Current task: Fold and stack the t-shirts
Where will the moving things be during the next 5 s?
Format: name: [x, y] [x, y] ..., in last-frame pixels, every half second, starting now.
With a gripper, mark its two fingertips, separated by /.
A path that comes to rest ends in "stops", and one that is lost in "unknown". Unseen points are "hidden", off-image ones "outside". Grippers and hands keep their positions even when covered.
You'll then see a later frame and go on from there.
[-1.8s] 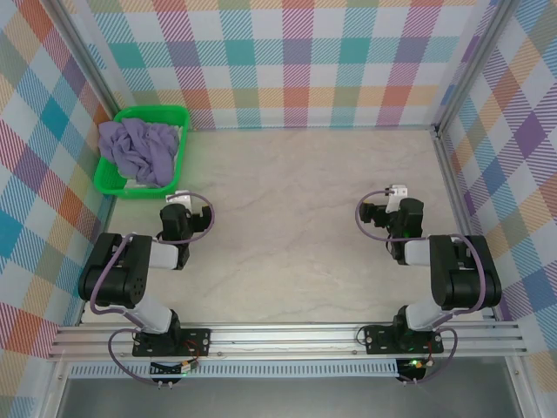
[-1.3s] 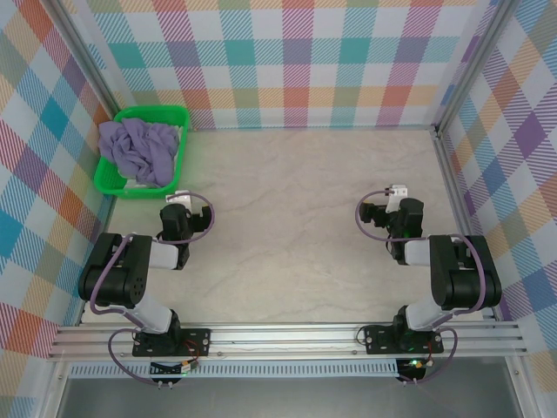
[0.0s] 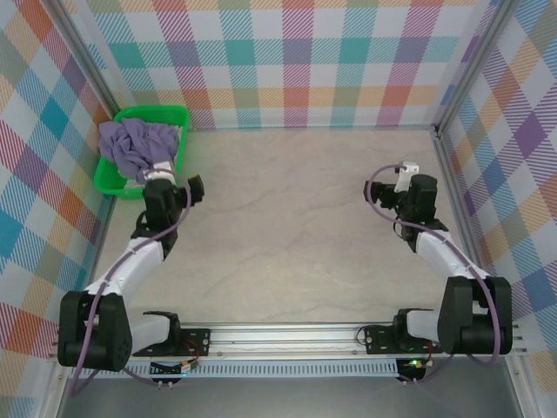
purple t-shirt: [141, 151] [141, 151] [141, 151] [142, 150] [149, 142] [175, 129] [253, 158] [332, 186] [322, 199] stops
robot's left gripper: [162, 186]/[193, 179] [134, 157]/[158, 143] [149, 157]/[168, 147] [159, 151]/[159, 151] [148, 120]/[148, 119] [174, 92]/[175, 92] [267, 121]/[268, 121] [323, 138]/[323, 138] [306, 152]/[332, 156] [297, 176]/[322, 184] [322, 253]/[345, 263]
robot's right gripper: [370, 183]/[399, 183] [367, 189]/[391, 191] [363, 196]/[384, 198] [363, 200]/[380, 202] [368, 194]/[382, 195] [369, 193]/[383, 194] [370, 195]/[385, 196] [375, 195]/[392, 198] [378, 202]/[397, 206] [368, 208]/[385, 212] [358, 217]/[372, 221]

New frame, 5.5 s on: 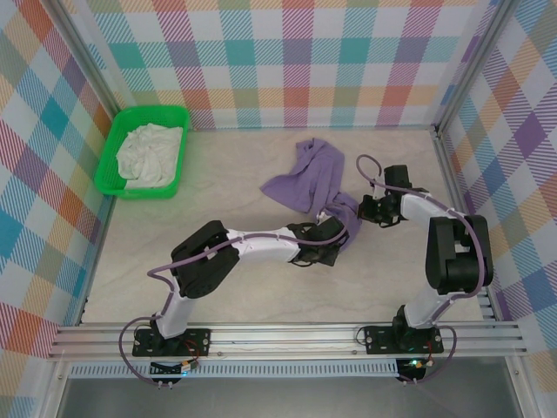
purple t-shirt: [319, 195] [324, 206] [287, 231] [274, 230] [263, 229] [264, 228] [274, 228] [284, 228] [284, 221] [284, 214] [284, 212]
robot's left gripper: [326, 250]/[326, 250] [287, 194]/[287, 194] [246, 173]/[246, 173] [208, 174]/[227, 176] [227, 217]/[253, 221] [260, 257]/[283, 263] [267, 255]/[267, 255] [242, 256]/[242, 256] [240, 239]/[240, 239] [236, 232]/[236, 232] [239, 232]/[239, 232]
robot's right gripper: [359, 214]/[360, 214] [353, 217]/[353, 217] [302, 269]/[302, 269] [292, 239]/[310, 239] [333, 195]/[350, 199] [331, 203]/[340, 206] [342, 190]/[342, 190] [359, 166]/[360, 167] [331, 134]/[342, 136] [331, 202]/[345, 204] [310, 245]/[322, 247]

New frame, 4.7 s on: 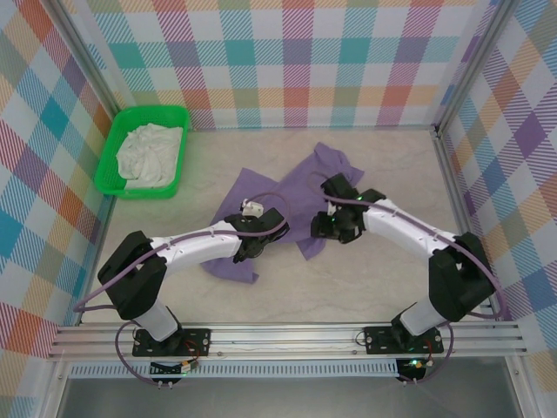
purple t-shirt: [284, 212] [284, 212] [287, 213] [293, 216] [301, 220] [310, 230] [310, 236] [310, 236] [309, 235] [306, 233] [302, 232]
robot's left gripper: [237, 233]/[237, 233] [239, 232]/[239, 232] [239, 233]/[239, 233] [240, 234]/[240, 234] [259, 239]/[259, 239] [280, 254]/[281, 254] [277, 248]/[300, 267] [234, 190]/[255, 194] [241, 192]/[260, 196] [252, 191]/[252, 191] [231, 185]/[231, 185]
robot's right gripper: [316, 233]/[330, 234] [313, 249]/[323, 250] [332, 245]/[332, 245] [382, 234]/[383, 234] [391, 258]/[392, 258] [394, 257]/[394, 257] [390, 250]/[407, 256] [355, 186]/[373, 189] [331, 160]/[349, 160] [336, 169]/[337, 169] [363, 162]/[363, 162]

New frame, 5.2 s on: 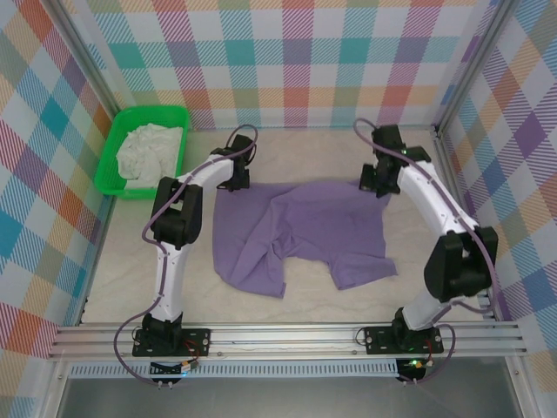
purple t-shirt: [300, 231] [292, 248] [294, 248] [295, 248] [295, 248] [295, 248] [306, 238] [327, 218] [330, 218] [322, 214] [305, 210]
robot's left gripper: [232, 185]/[232, 185] [234, 190]/[235, 190] [237, 189]/[237, 189] [238, 194]/[238, 194] [239, 194]/[239, 194] [240, 195]/[240, 195] [240, 198]/[240, 198] [243, 196]/[244, 196] [245, 193]/[245, 193] [246, 172]/[246, 172] [224, 158]/[224, 158]
robot's right gripper: [372, 186]/[373, 186] [365, 261]/[375, 266] [387, 232]/[399, 239] [393, 236]/[400, 241] [390, 235]/[397, 239] [393, 238]/[394, 238] [403, 199]/[403, 200] [413, 96]/[413, 96] [380, 152]/[390, 156] [346, 221]/[357, 226] [350, 260]/[363, 267]

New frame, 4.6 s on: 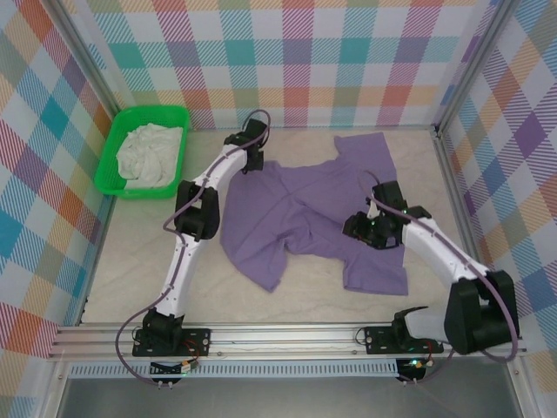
purple t-shirt: [320, 213] [301, 209] [301, 209] [301, 209] [301, 209] [302, 208] [307, 206] [312, 203] stops
robot's left gripper: [245, 164]/[245, 164] [217, 160]/[224, 159] [201, 140]/[231, 134] [197, 225]/[221, 218] [183, 238]/[208, 228] [176, 244]/[202, 235] [177, 245]/[202, 238] [204, 237]/[226, 234] [247, 243]/[263, 241] [254, 243]/[266, 241] [256, 242]/[256, 242]
robot's right gripper: [346, 231]/[357, 237] [352, 261]/[364, 268] [354, 251]/[369, 260] [327, 246]/[341, 250] [260, 262]/[274, 260] [258, 262]/[259, 262] [267, 225]/[267, 225] [278, 208]/[288, 210] [299, 214]/[308, 215] [321, 228]/[330, 229] [327, 230]/[334, 231]

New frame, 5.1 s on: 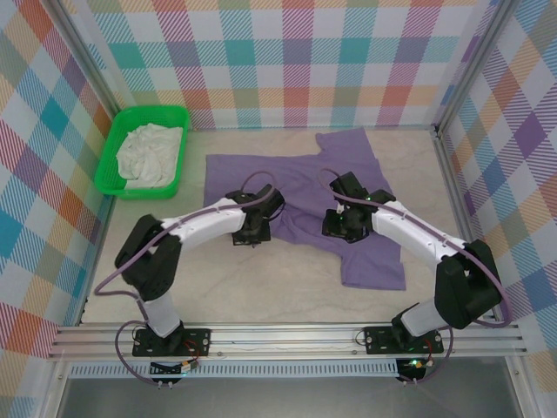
purple t-shirt: [312, 204] [305, 209] [299, 213] [300, 215] [301, 216] [301, 217] [302, 217] stops
robot's left gripper: [252, 239]/[252, 239] [214, 255]/[214, 255] [193, 273]/[210, 272] [234, 217]/[250, 216] [293, 182]/[309, 182] [297, 187]/[314, 185] [295, 180]/[313, 177] [299, 180]/[319, 174] [287, 177]/[313, 173] [258, 229]/[286, 228] [239, 240]/[269, 239]
robot's right gripper: [327, 231]/[335, 233] [328, 234]/[335, 235] [335, 241]/[343, 243] [349, 268]/[359, 271] [344, 271]/[352, 274] [335, 282]/[343, 285] [331, 295]/[339, 299] [347, 276]/[357, 282] [379, 220]/[379, 221] [383, 197]/[383, 197] [389, 186]/[390, 186]

